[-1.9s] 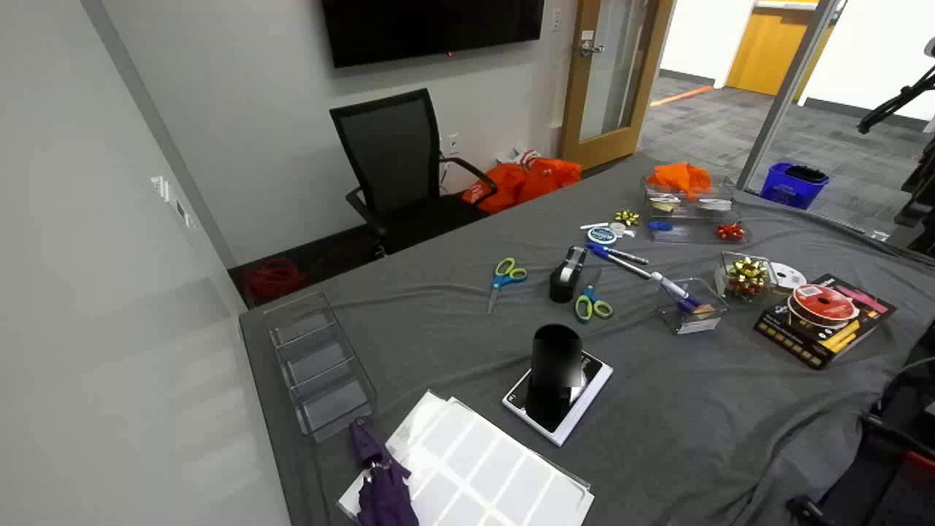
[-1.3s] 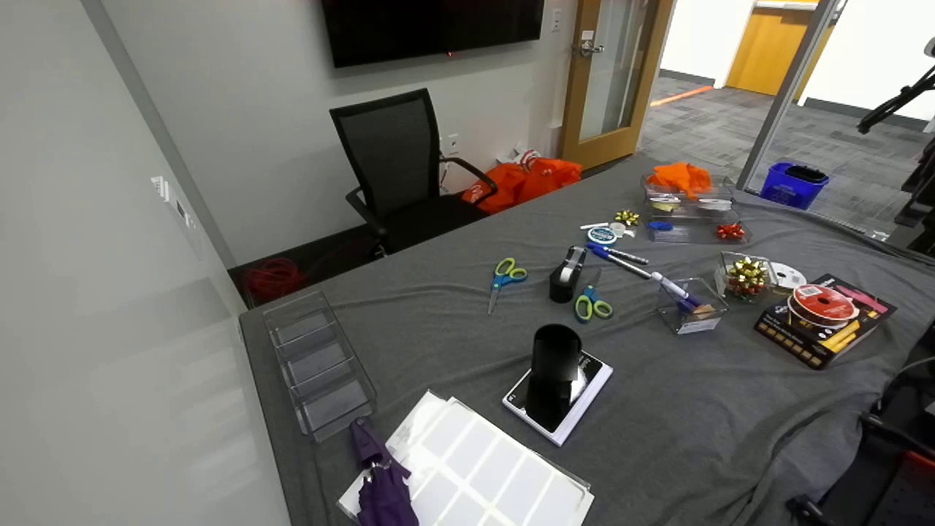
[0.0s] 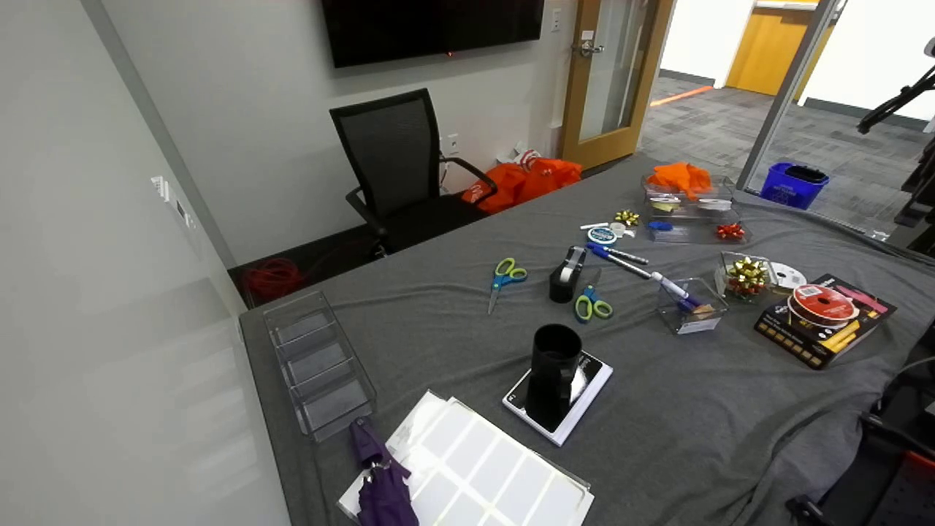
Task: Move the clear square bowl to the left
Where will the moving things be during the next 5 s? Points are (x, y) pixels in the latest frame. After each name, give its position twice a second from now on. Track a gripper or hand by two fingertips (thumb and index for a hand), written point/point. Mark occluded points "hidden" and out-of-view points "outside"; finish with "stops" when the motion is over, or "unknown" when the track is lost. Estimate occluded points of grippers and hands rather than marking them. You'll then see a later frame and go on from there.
human hand: outside outside outside outside outside outside outside outside (893, 174)/(915, 193) (882, 186)/(905, 204) (880, 195)/(904, 213)
gripper: (909, 188)/(905, 219) (909, 188)/(905, 219) (902, 186)/(894, 217) (863, 194)/(842, 220) (821, 193)/(792, 215) (798, 215)/(769, 231) (795, 214)/(766, 231) (794, 218)/(763, 233) (776, 223)/(739, 231) (749, 236)/(709, 237) (731, 247)/(692, 247)

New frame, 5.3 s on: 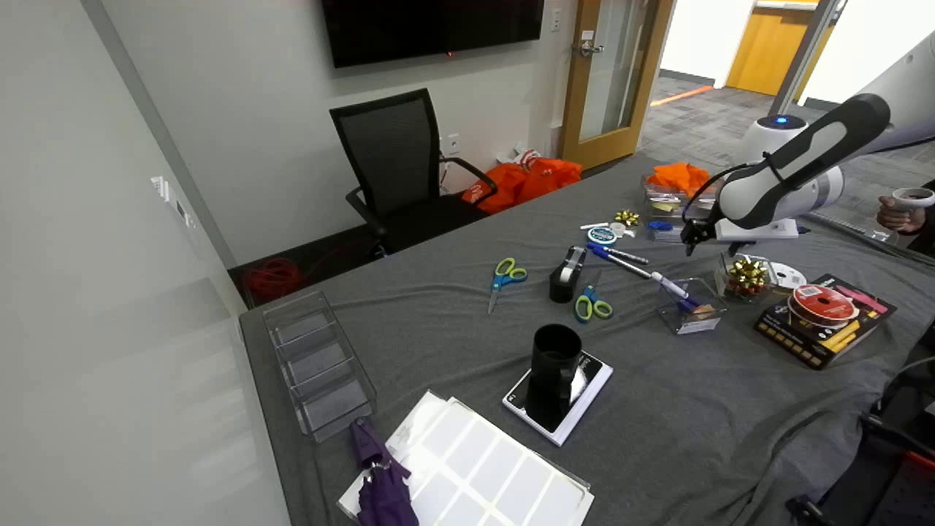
clear square bowl with gift bows: (745, 278) (745, 278) (743, 276) (746, 269) (759, 259) (769, 251) (769, 260) (777, 282) (765, 289) (744, 305) (725, 323)
human hand: (882, 197)/(907, 216) (883, 202)/(909, 219) (884, 205)/(911, 221) (900, 191)/(922, 206) outside outside outside outside outside outside outside
gripper: (729, 253)/(690, 253) (729, 255)/(691, 256) (720, 258)/(698, 259) (714, 258)/(711, 258) (732, 245)/(730, 245) (737, 237)/(735, 237) (735, 242)/(733, 242) (746, 265)/(744, 266) (736, 265)/(734, 266) (708, 297)/(706, 298) (687, 314)/(685, 316)

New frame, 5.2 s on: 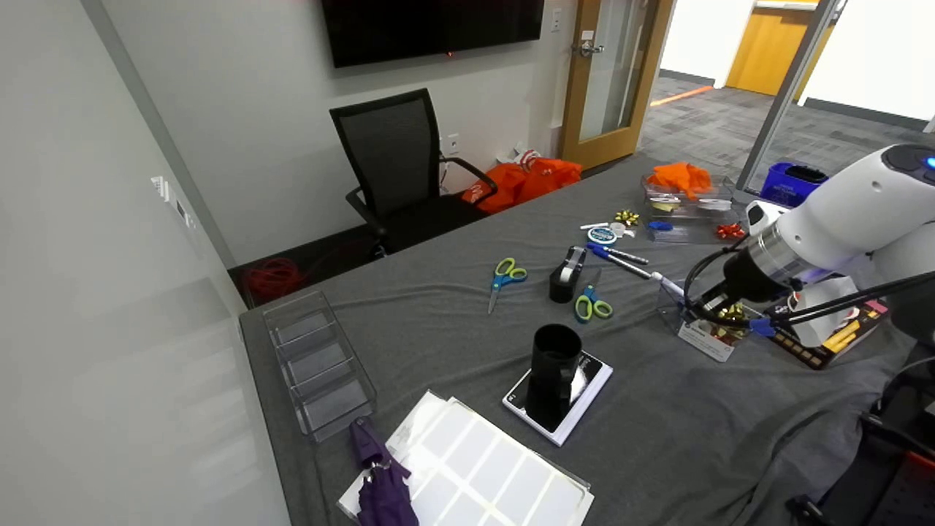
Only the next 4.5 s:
clear square bowl with gift bows: (717, 330) (718, 342) (719, 353) (712, 374) stops
gripper: (687, 316)/(686, 318) (688, 315)/(687, 316) (686, 339)/(684, 340) (678, 367)/(676, 368) (690, 372)/(669, 384) (701, 368)/(664, 388) (701, 360)/(665, 379) (706, 350)/(672, 367) (722, 353)/(691, 371) (744, 356)/(716, 375)

